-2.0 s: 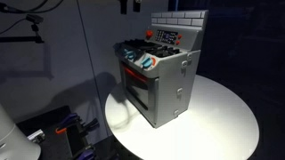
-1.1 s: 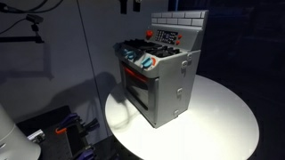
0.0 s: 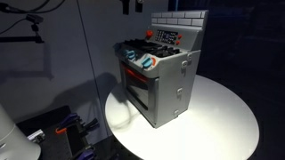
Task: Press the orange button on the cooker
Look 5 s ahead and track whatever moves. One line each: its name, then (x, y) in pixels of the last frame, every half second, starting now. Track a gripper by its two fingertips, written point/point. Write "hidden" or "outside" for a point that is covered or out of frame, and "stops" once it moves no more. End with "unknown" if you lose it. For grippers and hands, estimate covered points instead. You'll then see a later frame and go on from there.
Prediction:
gripper: (138, 12)/(126, 15) (149, 11)/(136, 14) (161, 14)/(149, 15) (171, 17)/(159, 17) (172, 23)/(162, 23) (173, 24)/(163, 23) (177, 28)/(169, 26) (179, 36)/(172, 33) (182, 37)/(175, 34) (184, 38)/(177, 34) (185, 39)/(178, 35)

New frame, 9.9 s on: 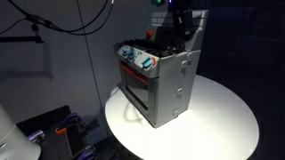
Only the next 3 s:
gripper: (186, 40)/(179, 37) (186, 41)/(179, 38) (185, 39)/(178, 36) (176, 33)/(170, 31) (161, 24)/(153, 24) (152, 4)/(142, 7) outside

